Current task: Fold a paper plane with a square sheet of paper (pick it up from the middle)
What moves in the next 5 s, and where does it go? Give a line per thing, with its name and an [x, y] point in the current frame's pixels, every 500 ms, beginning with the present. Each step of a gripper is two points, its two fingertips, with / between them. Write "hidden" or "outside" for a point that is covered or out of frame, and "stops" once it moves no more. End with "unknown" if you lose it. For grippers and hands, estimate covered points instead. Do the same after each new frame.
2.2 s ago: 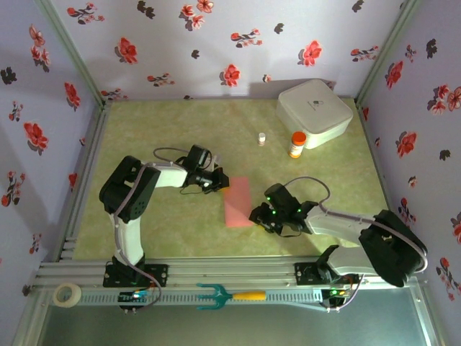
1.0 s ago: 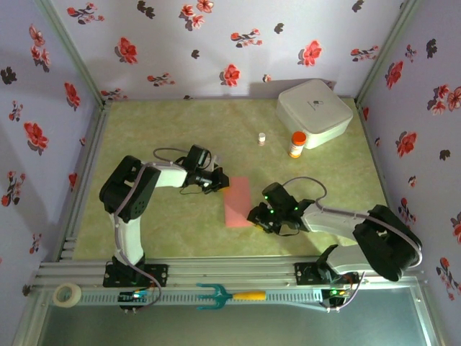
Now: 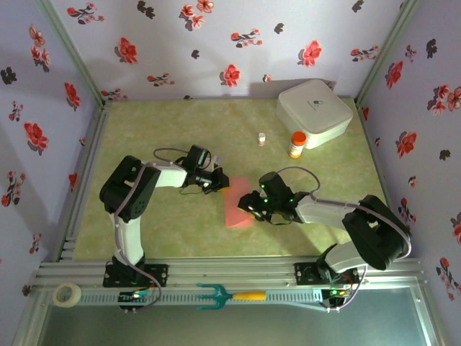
robot's left gripper: [231, 186]/[231, 186] [231, 187]/[232, 186] [231, 179]/[235, 177] [232, 203]/[238, 206] [245, 214]/[253, 226] [247, 213]/[255, 226] [247, 216]/[249, 220] [246, 216]/[247, 217] [240, 211]/[240, 211] stops
robot's right gripper: [239, 206]/[246, 211] [242, 203]/[246, 206] [244, 203]/[245, 204] [245, 201]/[246, 202] [244, 199]/[246, 201] [244, 199]/[245, 200] [244, 199]/[245, 200] [244, 199]/[246, 201] [250, 192]/[256, 198] [247, 211]/[247, 211] [244, 208]/[244, 209]

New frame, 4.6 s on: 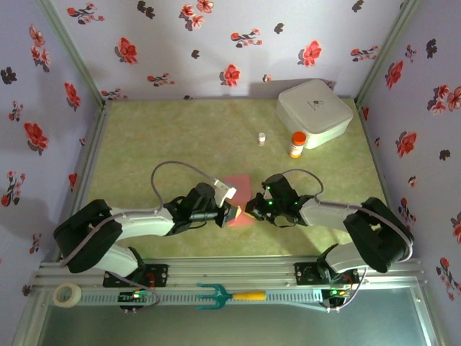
robot's right gripper: [245, 211]/[245, 211] [244, 209]/[244, 209] [244, 209]/[244, 209] [250, 214]/[250, 214] [254, 214]/[254, 214] [254, 214]/[254, 214] [248, 214]/[248, 214] stops

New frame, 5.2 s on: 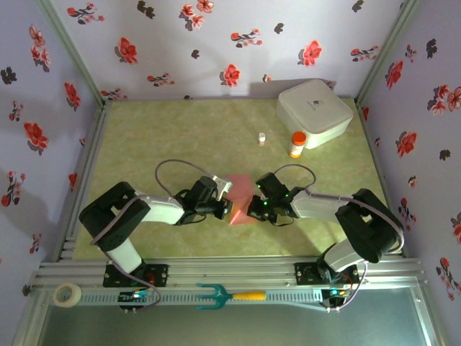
robot's right gripper: [250, 215]/[250, 215] [250, 215]/[250, 215] [250, 214]/[250, 215] [251, 203]/[252, 204] [240, 198]/[240, 198] [242, 204]/[242, 204] [248, 196]/[248, 196] [251, 197]/[252, 197] [256, 196]/[256, 197] [248, 194]/[249, 194] [247, 203]/[247, 203]

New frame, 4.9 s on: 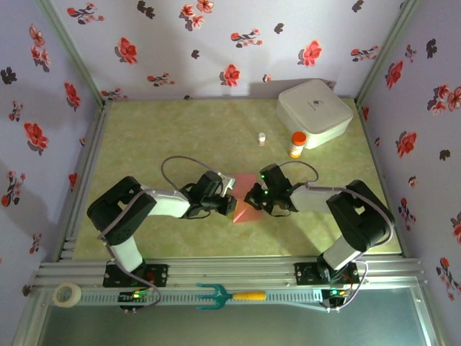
robot's left gripper: [236, 204]/[237, 204] [232, 201]/[237, 202] [240, 205]/[240, 205] [246, 213]/[247, 213] [245, 216]/[245, 216] [241, 222]/[242, 222] [238, 226]/[238, 226] [243, 211]/[243, 211] [240, 218]/[241, 218] stops

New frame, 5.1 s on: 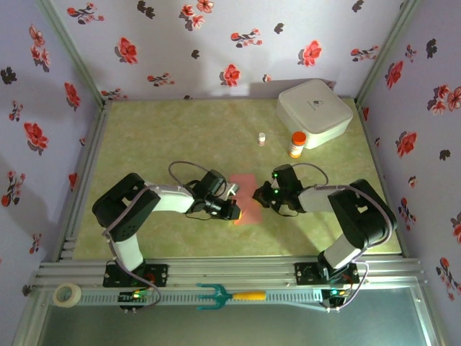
robot's left gripper: [240, 217]/[241, 217] [241, 217]/[241, 217] [240, 217]/[241, 217] [250, 206]/[250, 206] [248, 212]/[248, 212] [242, 219]/[242, 219] [241, 221]/[241, 221] [239, 221]/[240, 221] [242, 210]/[242, 210] stops
robot's right gripper: [254, 198]/[254, 198] [255, 191]/[256, 192] [252, 200]/[252, 200] [252, 200]/[252, 200] [251, 199]/[251, 200] [251, 199]/[251, 199] [251, 199]/[251, 199] [251, 199]/[251, 199] [251, 199]/[251, 199] [254, 197]/[260, 201] [253, 212]/[261, 218]

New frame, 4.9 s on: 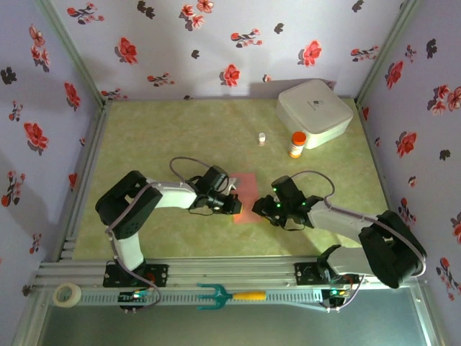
pink sheet of paper: [245, 197] [244, 197] [244, 197] [244, 197] [243, 197] [256, 191] [268, 192] [261, 190] [238, 198] stops
robot's left gripper: [241, 211]/[242, 211] [242, 211]/[242, 211] [242, 211]/[242, 211] [242, 211]/[242, 211] [241, 209]/[243, 209] [228, 194]/[231, 194] [203, 187]/[210, 188] [181, 187]/[188, 188] [168, 190]/[175, 190] [195, 200]/[199, 200] [220, 201]/[224, 200]
robot's right gripper: [254, 211]/[262, 216] [249, 208]/[258, 215] [248, 197]/[256, 204] [251, 196]/[255, 200] [252, 197]/[252, 197] [262, 188]/[262, 189] [270, 189]/[271, 189] [265, 186]/[265, 186] [223, 201]/[231, 199] [248, 190]/[252, 192] [244, 201]/[245, 201]

